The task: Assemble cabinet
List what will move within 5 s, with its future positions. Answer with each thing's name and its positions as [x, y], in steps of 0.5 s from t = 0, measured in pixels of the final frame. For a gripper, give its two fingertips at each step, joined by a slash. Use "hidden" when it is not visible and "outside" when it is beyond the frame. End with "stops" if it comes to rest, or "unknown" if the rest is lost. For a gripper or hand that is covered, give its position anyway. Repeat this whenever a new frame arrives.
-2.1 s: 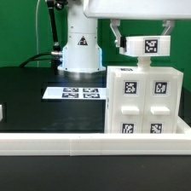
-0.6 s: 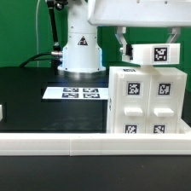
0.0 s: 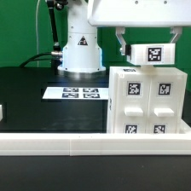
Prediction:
white cabinet top with screw: [150, 55] [147, 54] [153, 53] [155, 53] [155, 56] stops
white cabinet body with doors: [146, 106] [148, 106] [152, 106] stops
gripper: [130, 55]/[164, 55] [134, 55]/[167, 55] [144, 56]/[169, 55] [151, 59]/[166, 57] [152, 51]/[174, 46] [155, 34]/[182, 23] [147, 36]/outside [144, 36]/outside [143, 34]/[186, 31] [147, 33]/[175, 34] [159, 38]/[160, 42]

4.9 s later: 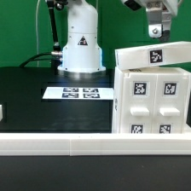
white cabinet top with screw: [155, 56] [155, 56] [155, 56] [154, 56] [152, 56] [155, 56] [157, 57] [156, 57] [150, 56] [153, 56] [155, 56]
gripper: [157, 36]/[163, 41] [159, 42]/[151, 47] [154, 49]/[149, 52] [152, 50]/[149, 52] [147, 50]/[154, 52] [140, 50]/[162, 52] [138, 52]/[169, 52] [136, 53]/[170, 51] [137, 55]/[168, 50] [145, 56]/[164, 50] [151, 55]/[158, 50]

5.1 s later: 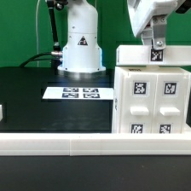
gripper: [151, 55]/[158, 50] [154, 44]/[168, 32] [152, 42]/[175, 30] [139, 41]/[185, 30] [135, 41]/[184, 33] [135, 36]/[178, 35] [138, 35]/[168, 38] [155, 35]/[161, 41] [159, 45]/[149, 50] [156, 51]/[146, 53] [153, 51]/[148, 53]

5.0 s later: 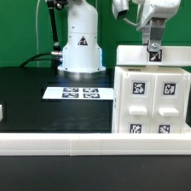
white cabinet top with screw: [154, 56] [154, 56] [155, 56] [154, 56] [152, 56] [150, 56] [152, 56] [154, 56] [153, 61] stops
gripper: [153, 51]/[148, 53] [147, 51]/[153, 54] [140, 52]/[162, 54] [139, 52]/[169, 54] [138, 53]/[171, 53] [140, 55]/[168, 51] [147, 55]/[163, 50] [150, 55]/[159, 51] [151, 40]/[170, 29] [146, 42]/[178, 31] [138, 43]/[187, 35]

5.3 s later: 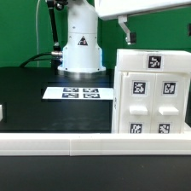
gripper: [136, 42]/[187, 36] [136, 40]/[178, 38] [135, 43]/[164, 42] [142, 40]/[157, 41] [158, 46]/[150, 45] [154, 57]/[147, 53] [151, 56]/[146, 54] [146, 56]/[150, 54] [139, 54]/[157, 55] [136, 54]/[165, 56] [136, 54]/[168, 56]

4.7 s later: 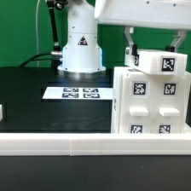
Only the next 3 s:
white cabinet top with screw: [155, 61] [155, 61] [152, 61] [153, 61] [154, 60] [154, 60] [149, 61]
white cabinet body with doors: [151, 106] [151, 106] [152, 106] [152, 105] [152, 105] [151, 104] [146, 104]
gripper: [136, 54]/[166, 56] [136, 54]/[169, 56] [140, 56]/[171, 57] [144, 56]/[169, 57] [149, 56]/[165, 57] [157, 55]/[162, 55] [164, 54]/[167, 55]

